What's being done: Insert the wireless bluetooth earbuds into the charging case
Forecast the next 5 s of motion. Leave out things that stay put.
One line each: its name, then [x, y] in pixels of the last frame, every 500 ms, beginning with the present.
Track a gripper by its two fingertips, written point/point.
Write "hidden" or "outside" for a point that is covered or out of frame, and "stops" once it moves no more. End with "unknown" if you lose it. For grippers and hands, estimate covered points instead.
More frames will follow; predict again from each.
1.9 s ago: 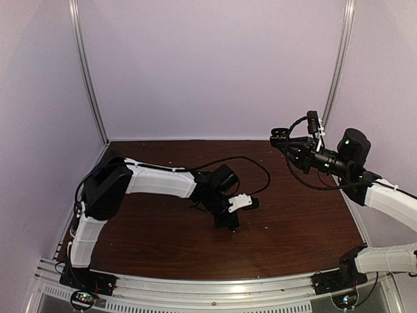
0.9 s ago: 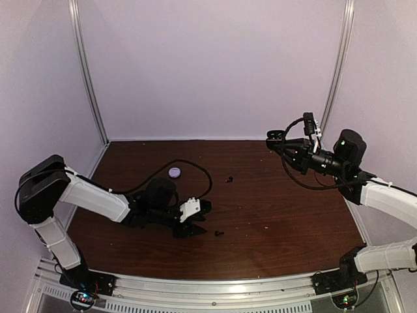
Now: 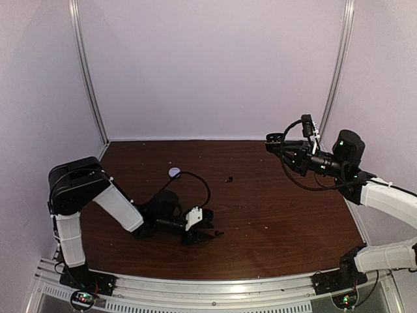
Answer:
black charging case: [274, 142] [274, 142] [274, 143] [264, 149] [242, 169] [224, 188] [217, 194] [215, 195] stops
black earbud: [219, 233] [219, 233] [220, 233] [219, 219] [206, 196] [199, 192] [202, 196] [207, 196] hidden hidden hidden
robot's left gripper: [213, 227]/[213, 237] [216, 228]/[216, 237] [219, 229]/[219, 235] [217, 222]/[217, 226] [204, 189]/[205, 194] [194, 191]/[194, 196] [199, 190]/[199, 195] [207, 195]/[207, 200] [209, 197]/[209, 202] stops
robot's right gripper: [274, 150]/[275, 147] [274, 150]/[275, 148] [274, 150]/[275, 148] [268, 154]/[270, 150] [241, 178]/[244, 172] [226, 197]/[228, 190] [219, 202]/[220, 194] [216, 204]/[218, 196] [216, 205]/[218, 197] stops

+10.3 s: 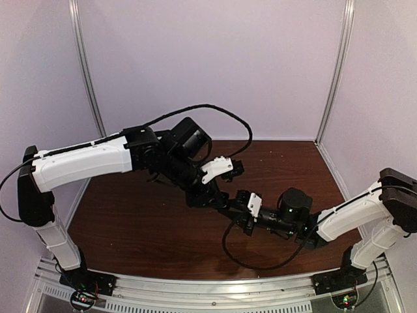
black charging case: [220, 200] [224, 196] [228, 191] [232, 188] [234, 188] [234, 188] [235, 188] [255, 176] [274, 165] stops
black earbud: hidden [221, 195] [225, 191] [229, 188] [230, 188] [231, 188] [232, 188] [251, 175] [271, 165] stops
robot's left gripper: [219, 197]/[221, 206] [214, 195]/[217, 205] [200, 171]/[207, 190] [204, 150]/[215, 179] [223, 155]/[230, 183] [230, 158]/[236, 185] [229, 160]/[237, 187] [206, 133]/[217, 152] [223, 153]/[232, 162] [226, 175]/[234, 180] [230, 176]/[236, 181]
robot's right gripper: [218, 210]/[221, 204] [223, 206]/[225, 199] [227, 200]/[229, 193] [233, 196]/[235, 189] [232, 199]/[233, 192] [232, 200]/[232, 193] [232, 201]/[233, 194] [253, 187]/[254, 182] [273, 174]/[275, 170] stops

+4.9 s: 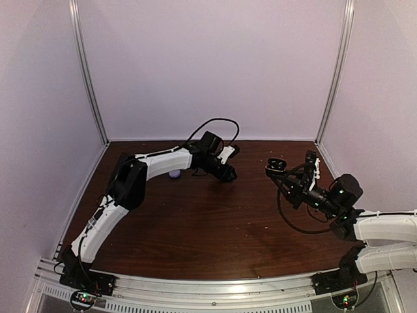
black charging case: [276, 167] [275, 168] [274, 170] [272, 171] [270, 172] [270, 172] [270, 172] [269, 172] [259, 170] [251, 168] [247, 166]
black earbud: [272, 166] [272, 168] [270, 169] [268, 171] [267, 171] [267, 171] [267, 171] [265, 171] [256, 170] [247, 168] [243, 166]
black earbud: [229, 179] hidden [210, 200] [191, 223] [181, 235] [181, 235] [182, 234] [190, 219] [203, 181] [216, 146] [226, 150]
robot's left gripper: [230, 174]/[236, 179] [230, 181]/[232, 183] [211, 199]/[213, 201] [184, 230]/[186, 233] [182, 226]/[187, 232] [181, 230]/[185, 235] [183, 232]/[185, 235] [193, 214]/[195, 216] [202, 151]/[204, 153] [214, 141]/[217, 144] [226, 147]/[227, 150]
robot's right gripper: [273, 175]/[275, 171] [272, 176]/[275, 172] [271, 177]/[273, 174] [269, 180]/[271, 176] [268, 180]/[270, 176] [268, 180]/[270, 176] [268, 180]/[270, 176] [268, 179]/[270, 175] [262, 170]/[264, 166] [248, 177]/[249, 171] [243, 176]/[245, 169]

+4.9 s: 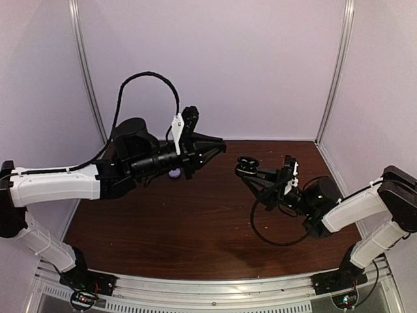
black charging case: [247, 166] [246, 164] [244, 165] [243, 166] [244, 164] [245, 163] [244, 165] [243, 168] [237, 184] [232, 194] [230, 196]
black earbud: [243, 166] [242, 165] [240, 166] [239, 166] [240, 165] [241, 164] [240, 166] [239, 170] [233, 186] [228, 197] [226, 200]
black earbud: [224, 148] [231, 157] [235, 160] [237, 159] [238, 159] [239, 159] [235, 161] [232, 165] [224, 183] [219, 195] [219, 198]
robot's left gripper: [222, 142]/[224, 146] [231, 155]/[233, 159] [234, 152]/[235, 156] [236, 155]/[237, 159] [235, 155]/[237, 159] [237, 153]/[240, 161] [233, 157]/[237, 171] [216, 147]/[220, 169] [214, 165]/[211, 192] [218, 168]/[211, 195] [220, 171]/[213, 198]
robot's right gripper: [243, 176]/[245, 170] [242, 175]/[244, 169] [240, 175]/[243, 169] [239, 176]/[241, 169] [240, 174]/[243, 167] [241, 173]/[243, 167] [242, 173]/[245, 166] [240, 179]/[242, 172] [236, 194]/[235, 186] [234, 206]/[231, 198] [232, 207]/[230, 200]

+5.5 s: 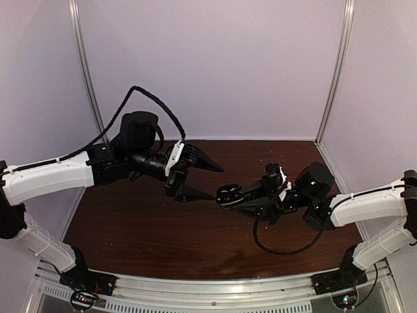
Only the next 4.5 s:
black charging case: [230, 196] [229, 196] [228, 196] [226, 198] [228, 193] [231, 186] [230, 182] [226, 178] [222, 173] [220, 174]
black earbud: [226, 200] [225, 199] [224, 199] [223, 201] [224, 196] [227, 188] [227, 186] hidden hidden hidden
black earbud: [219, 198] [220, 197] [220, 197] [220, 198] [222, 194] [225, 187] [225, 185] hidden hidden hidden
robot's left gripper: [223, 172]/[215, 199] [227, 175]/[218, 201] [230, 177]/[223, 203] [232, 177]/[224, 204] [227, 179]/[218, 211] [221, 169]/[216, 201] [227, 178]/[219, 209] [227, 173]/[221, 206] [217, 158]/[220, 190] [219, 164]/[222, 189]
robot's right gripper: [232, 208]/[229, 200] [231, 207]/[228, 199] [229, 208]/[227, 200] [228, 210]/[226, 202] [230, 203]/[228, 195] [232, 196]/[231, 188] [232, 193]/[231, 186] [232, 190]/[231, 183] [222, 178]/[222, 174] [219, 180]/[220, 177]

